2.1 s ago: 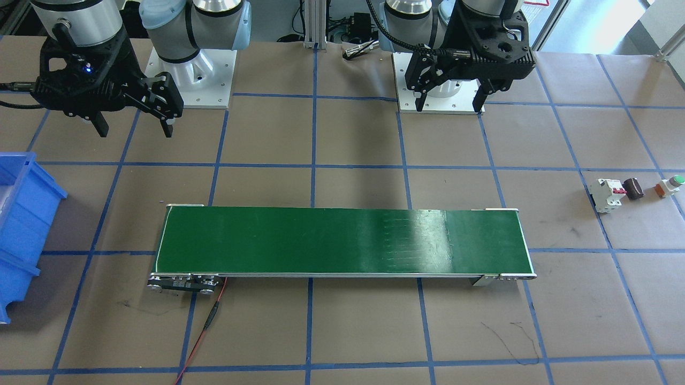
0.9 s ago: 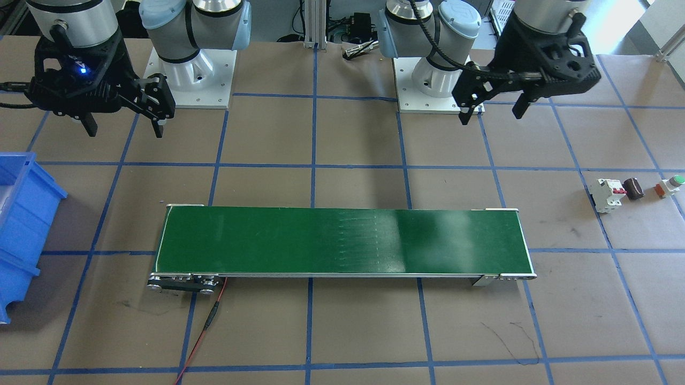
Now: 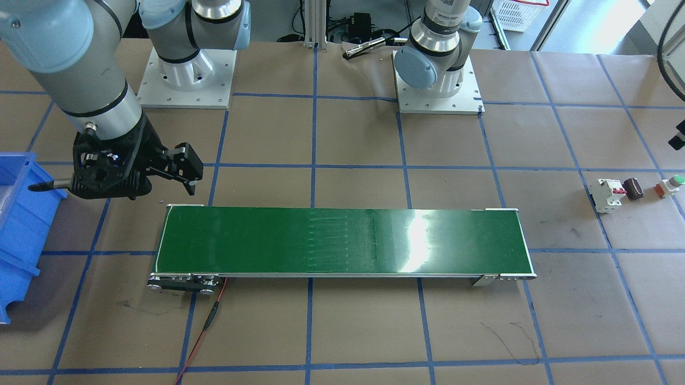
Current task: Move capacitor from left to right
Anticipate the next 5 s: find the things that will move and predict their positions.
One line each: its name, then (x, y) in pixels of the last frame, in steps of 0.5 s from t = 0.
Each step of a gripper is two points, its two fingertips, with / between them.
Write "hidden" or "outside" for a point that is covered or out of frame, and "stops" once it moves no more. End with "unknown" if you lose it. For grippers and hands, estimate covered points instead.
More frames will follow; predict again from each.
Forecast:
robot's left gripper: outside/(674, 148) outside/(683, 172) (677, 181)/(647, 185) (662, 188)/(633, 190) (655, 190)/(628, 192) (651, 187)/(624, 189) (647, 187)/(622, 189) (645, 189)/(622, 192) (632, 189)/(620, 191) (652, 164)/(641, 166) outside/(672, 166)
robot's right gripper: (192, 191)/(138, 195) (205, 210)/(156, 214) (209, 219)/(160, 224) (225, 236)/(179, 241) (233, 237)/(189, 241) (236, 230)/(193, 233) (248, 229)/(207, 233) stops

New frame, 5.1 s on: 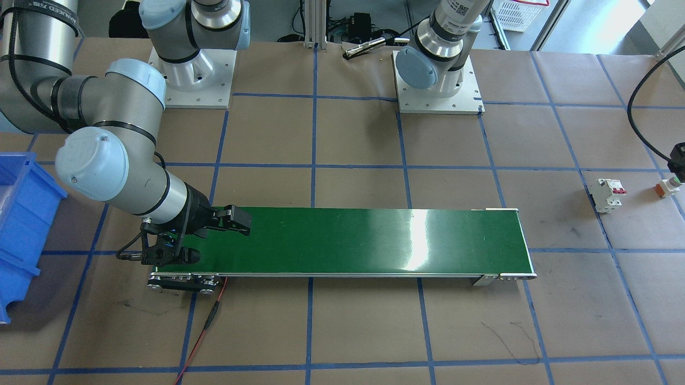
dark cylindrical capacitor: hidden hidden (539, 240) (523, 241) (502, 244) (481, 246) (458, 245) (437, 245) (419, 245) (399, 245) (379, 245)
robot's left gripper: (684, 168)/(669, 171) (614, 214)/(598, 216) (547, 232)/(532, 234) (527, 248)/(513, 250) (505, 247)/(491, 248) (493, 240)/(471, 242) (509, 217)/(469, 220) (513, 150)/(465, 149) (494, 108)/(443, 104) (512, 111)/(458, 107) (528, 120)/(470, 118)
robot's right gripper: (248, 231)/(209, 234) (245, 236)/(205, 236) (245, 237)/(205, 236) (244, 243)/(204, 242) (242, 253)/(201, 253) (245, 249)/(205, 248) (244, 248)/(204, 246) (244, 254)/(204, 254) (248, 252)/(208, 254) (257, 249)/(217, 253) (259, 250)/(219, 254)

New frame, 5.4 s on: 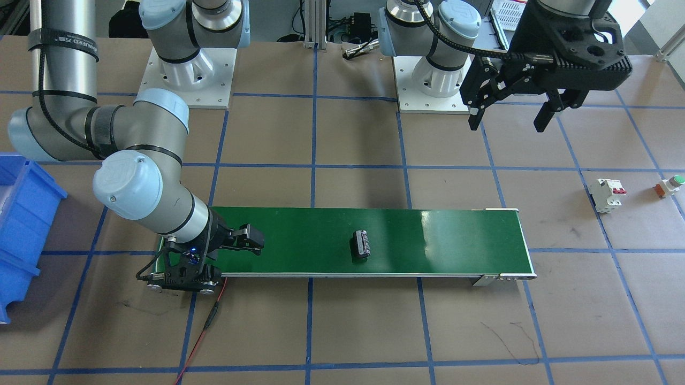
dark cylindrical capacitor: (362, 245) (341, 244) (320, 244) (300, 244) (278, 244) (256, 245) (237, 244) (220, 244) (122, 230) hidden hidden
robot's right gripper: (259, 251)/(219, 255) (263, 251)/(224, 255) (265, 251)/(226, 255) (266, 251)/(227, 255) (267, 250)/(228, 255) (266, 249)/(228, 253) (253, 246)/(232, 248) (234, 249)/(219, 250) (142, 234)/(124, 236) outside outside

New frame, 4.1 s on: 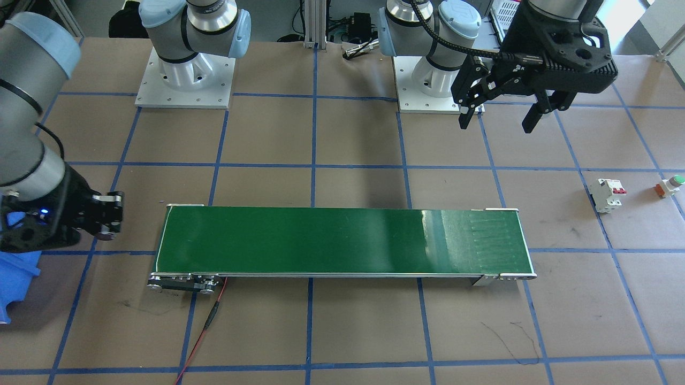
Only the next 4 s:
robot's right gripper: (120, 229)/(102, 232) outside outside outside outside outside outside (71, 138)/(15, 139) (165, 124)/(111, 125)

